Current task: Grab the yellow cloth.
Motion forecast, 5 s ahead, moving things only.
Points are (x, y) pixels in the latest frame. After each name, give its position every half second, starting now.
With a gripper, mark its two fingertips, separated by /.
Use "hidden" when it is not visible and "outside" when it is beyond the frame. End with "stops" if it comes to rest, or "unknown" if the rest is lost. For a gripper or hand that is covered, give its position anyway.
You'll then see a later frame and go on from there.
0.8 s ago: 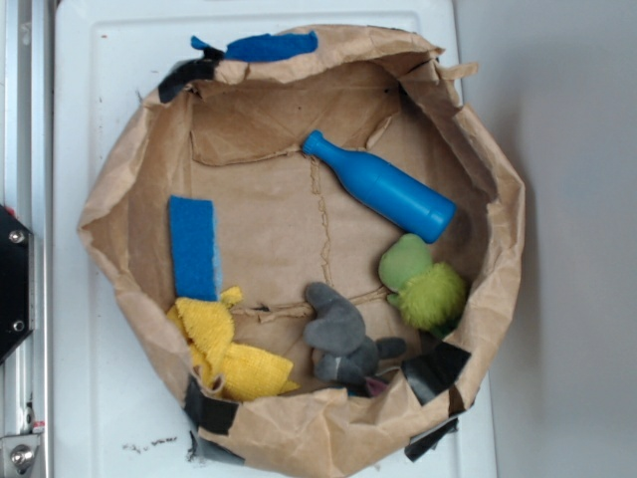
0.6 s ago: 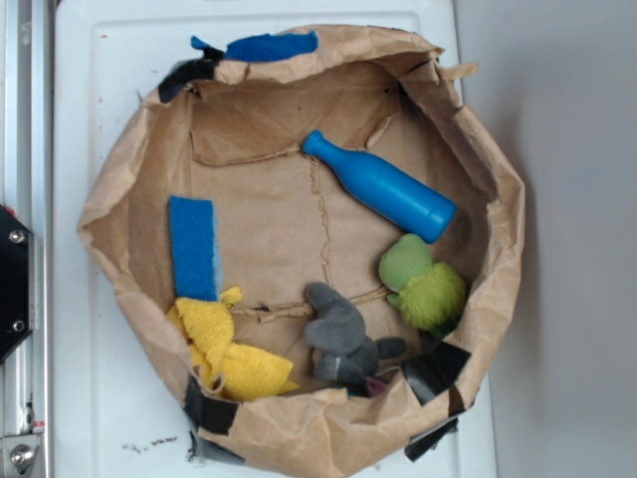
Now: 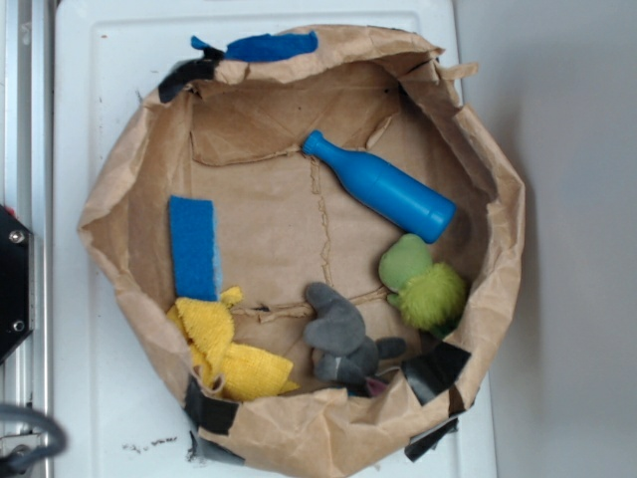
yellow cloth: (229, 350) (229, 350) (229, 350) (229, 350) (229, 350) (229, 350) (229, 350) (237, 354) (241, 354) (245, 354) (246, 356)
blue sponge: (194, 249) hidden hidden (194, 249) (194, 249) (194, 249) (194, 249) hidden hidden hidden (283, 244)
gripper: outside outside (213, 260)/(257, 349) (254, 242)/(308, 325) (253, 248)/(308, 329) (259, 236)/(308, 305) (202, 255)/(246, 319) (206, 304)/(250, 367) (200, 318)/(245, 369) (199, 329)/(240, 370) (199, 331)/(231, 364)

